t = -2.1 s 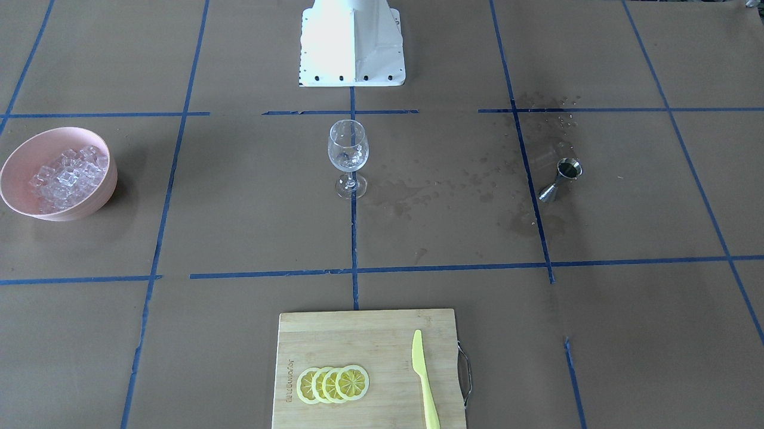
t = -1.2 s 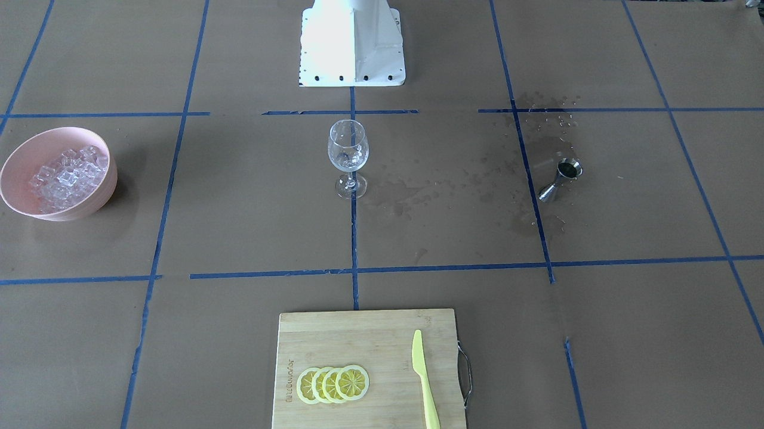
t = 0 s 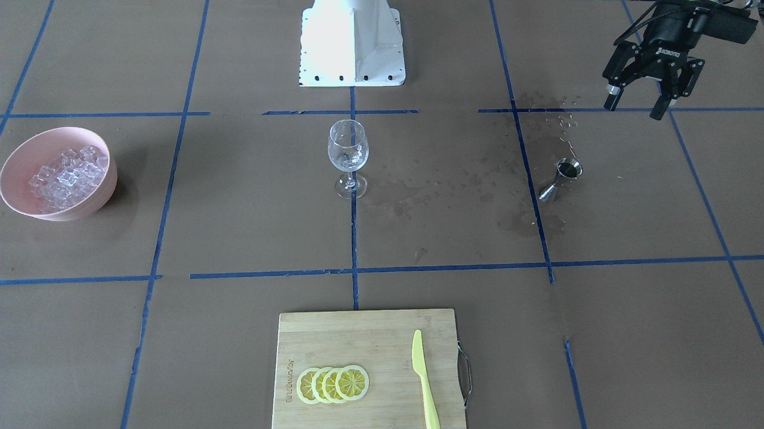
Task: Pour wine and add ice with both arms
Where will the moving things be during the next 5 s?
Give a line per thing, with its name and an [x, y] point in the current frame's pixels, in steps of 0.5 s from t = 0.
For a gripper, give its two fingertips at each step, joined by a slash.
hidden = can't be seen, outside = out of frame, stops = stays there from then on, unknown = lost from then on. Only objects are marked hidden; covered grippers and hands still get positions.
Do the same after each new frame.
steel jigger: [560, 180] [560, 180] [560, 180] [560, 180] [560, 180] [560, 180] [560, 180] [560, 180] [550, 165] [537, 147] [514, 129]
robot's left gripper: [653, 119]/[610, 111] [602, 115]/[564, 114] [574, 139]/[537, 142] [572, 157]/[536, 161] [572, 178]/[538, 184] [581, 189]/[552, 195] [575, 194]/[553, 199] [571, 198]/[555, 201] [563, 190]/[555, 192] [552, 172]/[543, 173] [522, 159]/[511, 159]

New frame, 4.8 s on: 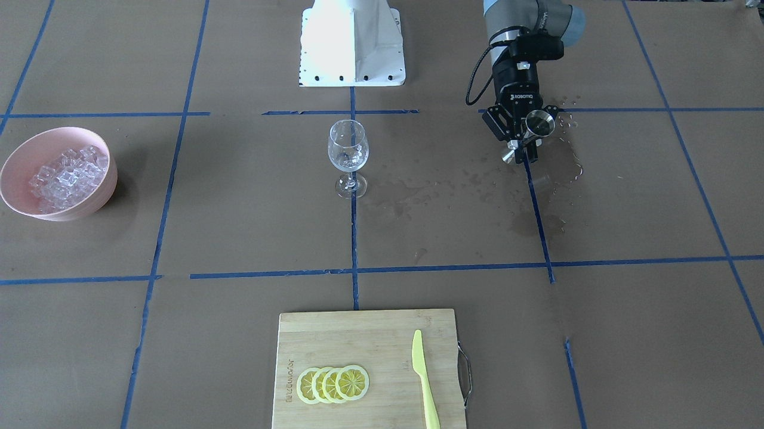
steel jigger: [529, 135] [487, 119] [446, 105] [430, 109] [413, 112] [397, 116] [392, 114] [392, 116] [395, 115] [399, 112] [402, 109]
robot's left gripper: [533, 162]/[523, 162] [501, 154]/[490, 154] [446, 137]/[434, 136] [407, 136]/[396, 135] [407, 149]/[397, 149] [405, 144]/[395, 144] [398, 138]/[390, 139] [400, 139]/[394, 142] [402, 137]/[397, 140] [406, 133]/[402, 137] [408, 128]/[407, 134]

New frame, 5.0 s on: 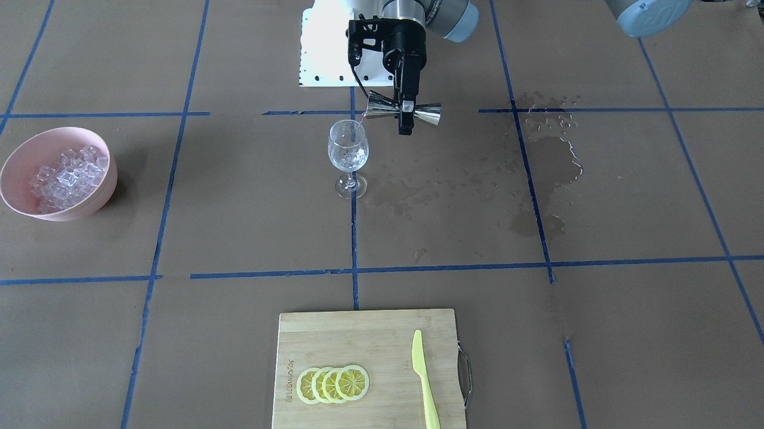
steel jigger: [402, 110] [401, 107] [403, 100] [407, 89] [411, 81] [421, 90] [465, 108] [483, 117] [498, 124] [515, 133] [534, 143]
robot's left gripper: [409, 128]/[407, 134] [407, 125]/[405, 130] [410, 123]/[403, 128] [417, 112]/[407, 115] [411, 109]/[400, 109] [416, 116]/[406, 113] [463, 136]/[454, 133] [499, 139]/[490, 137] [511, 148]/[501, 147] [513, 159]/[503, 159] [540, 169]/[530, 170]

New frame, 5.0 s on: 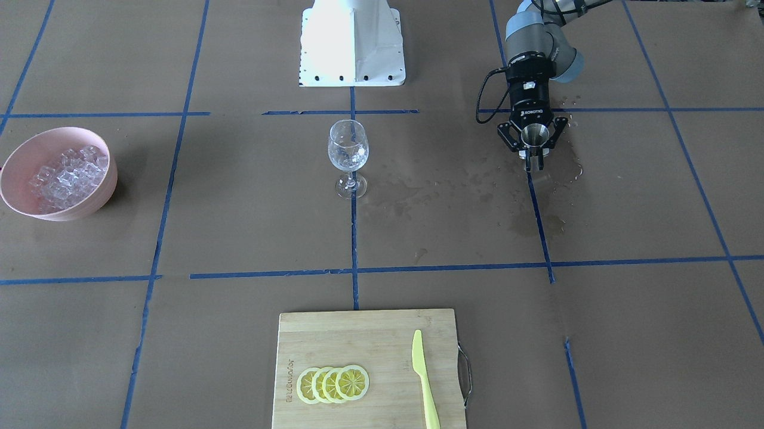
steel jigger: [534, 143] [546, 146] [559, 149] [565, 150] [565, 150] [565, 150] [565, 150] [564, 150] [562, 151] [562, 154] [563, 159]
robot's left gripper: [540, 169]/[530, 169] [539, 170]/[530, 170] [562, 173]/[553, 173] [568, 174]/[559, 174] [568, 174]/[559, 174] [568, 174]/[558, 174] [568, 174]/[558, 174] [567, 174]/[558, 174] [564, 174]/[555, 174] [564, 177]/[554, 177] [565, 182]/[556, 182]
robot's right gripper: outside outside [8, 172]/outside [49, 173]/[4, 172] [80, 175]/[37, 171] [89, 176]/[47, 172] [90, 179]/[51, 174] [84, 180]/[62, 177] [79, 177]/[67, 176] [79, 166]/[67, 165] [79, 161]/[66, 161]

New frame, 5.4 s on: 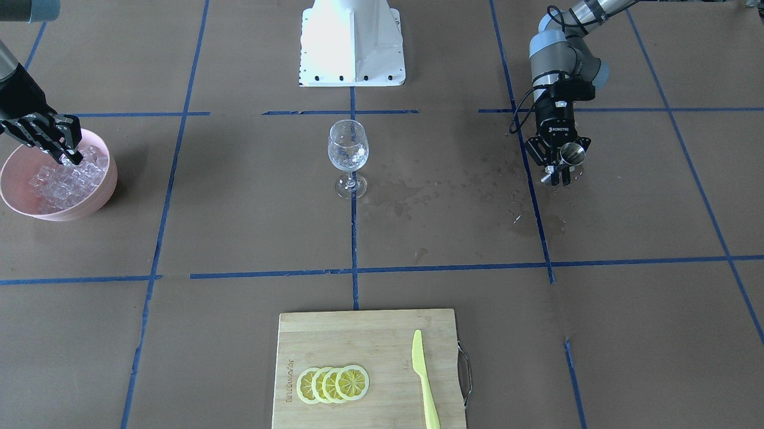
clear ice cube: [68, 160] [68, 160] [68, 160] [68, 160] [69, 160] [69, 160] [70, 159] [70, 159] [80, 156] [115, 147] [149, 139]
robot's left gripper: [566, 184]/[557, 184] [564, 186]/[556, 186] [562, 187]/[553, 187] [565, 187]/[548, 187] [565, 188]/[543, 187] [569, 184]/[528, 182] [575, 183]/[533, 180] [566, 175]/[525, 168] [565, 162]/[525, 154] [577, 157]/[536, 148] [592, 143]/[549, 132]
robot's right gripper: [79, 161]/[67, 160] [79, 161]/[67, 160] [80, 161]/[67, 160] [80, 161]/[67, 160] [80, 160]/[68, 160] [81, 160]/[68, 160] [81, 159]/[69, 159] [81, 159]/[68, 159] [82, 159]/[70, 159] [97, 150]/[85, 151] [151, 140]/[140, 142]

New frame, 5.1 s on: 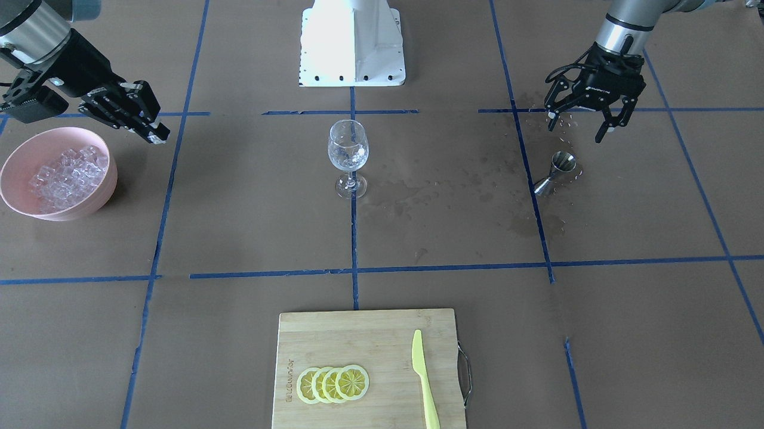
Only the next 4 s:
clear ice cube: [156, 137] [226, 128] [296, 120] [349, 117] [349, 131] [349, 146] [349, 157] stops
robot's left gripper: [596, 141]/[552, 130] [641, 142]/[594, 129] [673, 145]/[622, 131] [675, 145]/[624, 132] [676, 146]/[624, 133] [676, 146]/[624, 133] [677, 146]/[625, 133] [681, 147]/[629, 135] [719, 146]/[668, 129]
robot's right gripper: [165, 137]/[155, 139] [267, 124]/[257, 127] [338, 111]/[327, 114] [357, 110]/[345, 113] [354, 115]/[342, 118] [353, 117]/[341, 120] [361, 112]/[330, 120] [337, 118]/[293, 125] [263, 139]/[213, 141]

